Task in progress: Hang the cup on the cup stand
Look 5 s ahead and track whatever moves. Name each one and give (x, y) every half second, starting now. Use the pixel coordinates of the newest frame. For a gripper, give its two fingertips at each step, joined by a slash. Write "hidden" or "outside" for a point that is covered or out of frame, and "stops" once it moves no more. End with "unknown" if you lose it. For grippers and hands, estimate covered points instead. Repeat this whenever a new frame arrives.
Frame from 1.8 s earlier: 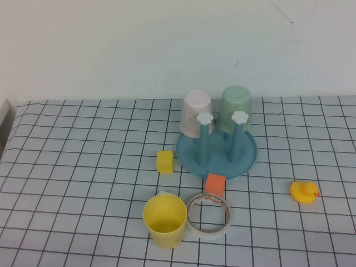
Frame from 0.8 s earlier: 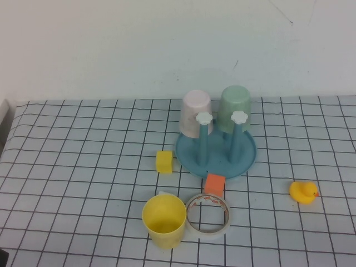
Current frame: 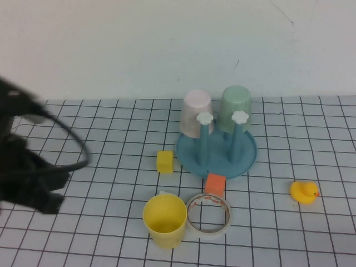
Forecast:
yellow plastic cup: (165, 221) (165, 221) (165, 221) (164, 207) (150, 171) (125, 124) (141, 116) (187, 135) (191, 134) (185, 128) (184, 127)
robot's left gripper: (65, 177)/(65, 177) (131, 180)/(132, 181) (141, 194)/(164, 212) (156, 214)/(157, 215) (149, 150)/(150, 150) (113, 122)/(113, 122) (138, 85)/(138, 85) (179, 122)/(180, 122) (174, 115)/(175, 116) (165, 110)/(166, 110) (164, 107)/(164, 108)
robot's right gripper: outside outside outside outside outside outside outside (347, 143)/(337, 169) (269, 113)/(277, 143) (200, 105)/(215, 135) (174, 90)/(191, 121)

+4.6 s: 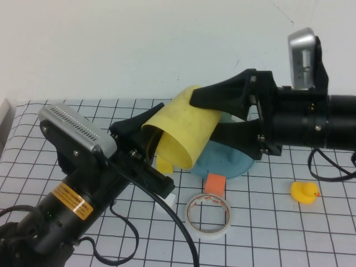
yellow plastic cup: (184, 127) (184, 127) (182, 121) (195, 83) (206, 85) (210, 96) (207, 102) (208, 110) (214, 103) (208, 122) (207, 133)
robot's left gripper: (164, 110)/(165, 110) (164, 108)/(165, 108) (162, 107)/(167, 110) (134, 117)/(160, 132) (66, 150)/(67, 150) (89, 165)/(89, 165) (90, 169)/(91, 169) (91, 171)/(91, 171) (92, 173)/(92, 173) (93, 177)/(93, 177) (75, 175)/(75, 176)
robot's right gripper: (193, 100)/(208, 131) (170, 95)/(188, 125) (170, 97)/(186, 123) (174, 59)/(196, 67) (194, 79)/(221, 65) (187, 97)/(212, 84) (188, 100)/(212, 87) (188, 108)/(213, 95) (194, 100)/(221, 90) (193, 100)/(223, 90) (202, 59)/(212, 58)

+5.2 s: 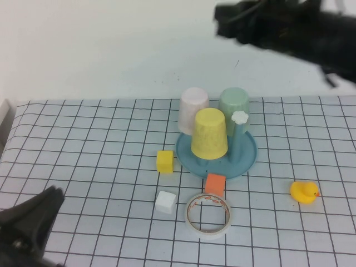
robot's left gripper: (60, 192)/(61, 192) (23, 216)/(23, 216) (23, 219)/(24, 219) (25, 221)/(25, 221) (25, 221)/(25, 221) (25, 221)/(25, 221) (25, 221)/(25, 221) (25, 221)/(25, 221) (25, 221)/(25, 221) (25, 221)/(25, 221) (14, 225)/(14, 225)
robot's right gripper: (220, 10)/(221, 10) outside outside outside outside outside outside outside stops

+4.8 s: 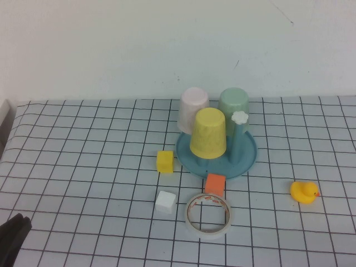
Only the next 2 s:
robot's left gripper: (25, 221)/(25, 221) outside outside outside outside

